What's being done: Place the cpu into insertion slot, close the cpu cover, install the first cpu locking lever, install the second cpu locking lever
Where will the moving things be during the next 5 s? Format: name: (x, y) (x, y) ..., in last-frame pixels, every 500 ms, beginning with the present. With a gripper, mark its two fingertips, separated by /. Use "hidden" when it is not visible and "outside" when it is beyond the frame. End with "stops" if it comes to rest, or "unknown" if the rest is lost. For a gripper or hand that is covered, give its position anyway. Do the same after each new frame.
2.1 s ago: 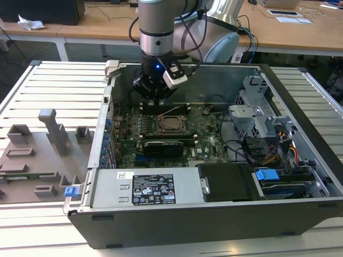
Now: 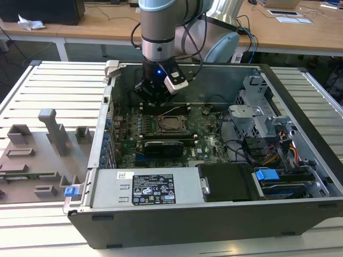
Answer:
gripper: (158, 113)/(158, 113) (161, 114)/(161, 114) (163, 114)/(163, 114) (166, 115)/(166, 115) (169, 115)/(169, 115) (172, 116)/(172, 116) stops

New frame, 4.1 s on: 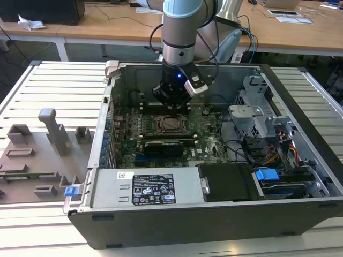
gripper: (173, 115)/(173, 115) (173, 116)/(173, 116) (174, 117)/(174, 117) (176, 117)/(175, 117) (176, 115)/(176, 115) (176, 115)/(176, 115) (177, 119)/(177, 119) (177, 124)/(177, 124) stops

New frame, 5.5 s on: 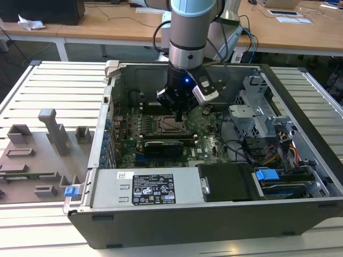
gripper: (178, 120)/(178, 120) (179, 119)/(178, 119) (179, 115)/(179, 115) (179, 113)/(179, 113) (179, 112)/(179, 112) (179, 112)/(179, 112) (179, 112)/(179, 112) (180, 113)/(179, 113) (180, 115)/(180, 115) (180, 118)/(180, 118) (180, 119)/(180, 119)

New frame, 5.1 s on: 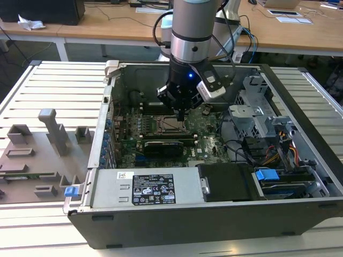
gripper: (180, 120)/(180, 120) (181, 123)/(181, 123) (181, 125)/(181, 125) (181, 126)/(181, 126) (182, 128)/(181, 128) (182, 130)/(181, 130) (181, 124)/(181, 124) (180, 126)/(180, 126) (177, 128)/(177, 128) (171, 130)/(171, 130) (164, 132)/(163, 132)

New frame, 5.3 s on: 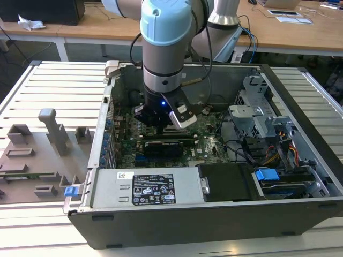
gripper: (160, 133)/(160, 133) (157, 134)/(157, 134) (157, 136)/(157, 136) (157, 133)/(157, 133) (157, 133)/(156, 133) (157, 128)/(156, 128) (157, 129)/(156, 129) (159, 127)/(159, 127) (169, 126)/(169, 126) (175, 124)/(175, 124) (175, 121)/(175, 121)

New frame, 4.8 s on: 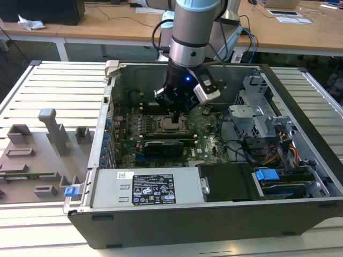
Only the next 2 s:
gripper: (175, 122)/(175, 122) (175, 119)/(175, 119) (176, 116)/(175, 116) (176, 113)/(176, 113) (176, 110)/(176, 110)

